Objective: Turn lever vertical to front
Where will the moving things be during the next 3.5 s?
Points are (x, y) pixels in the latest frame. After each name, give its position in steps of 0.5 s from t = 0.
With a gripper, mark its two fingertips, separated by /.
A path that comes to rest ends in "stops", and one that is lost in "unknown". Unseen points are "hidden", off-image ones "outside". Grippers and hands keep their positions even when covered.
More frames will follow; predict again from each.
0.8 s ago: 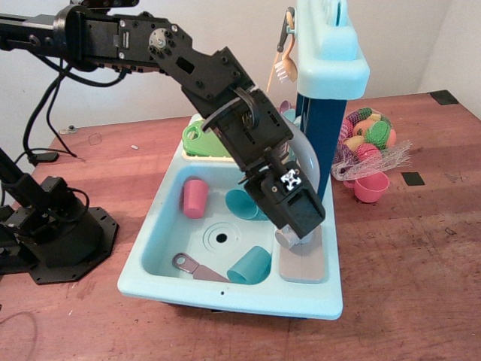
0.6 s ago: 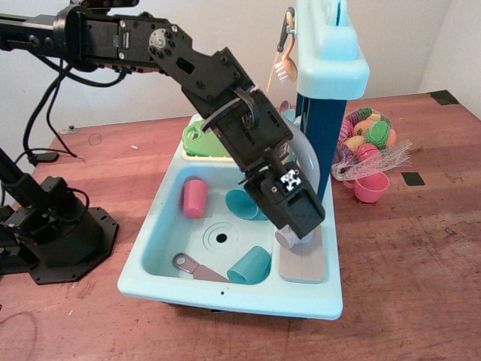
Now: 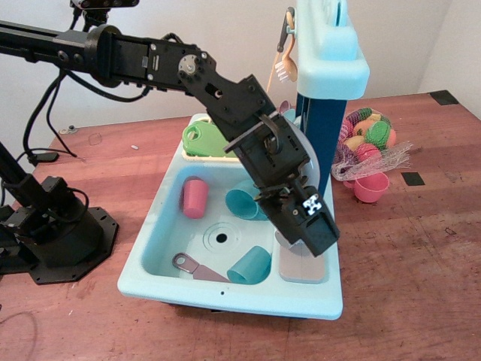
black robot gripper: (326, 247)/(323, 239) (327, 241)/(323, 234) (287, 222)/(285, 215) (259, 224)/(258, 217) (237, 231)/(237, 224) (230, 223)/(229, 217) stops

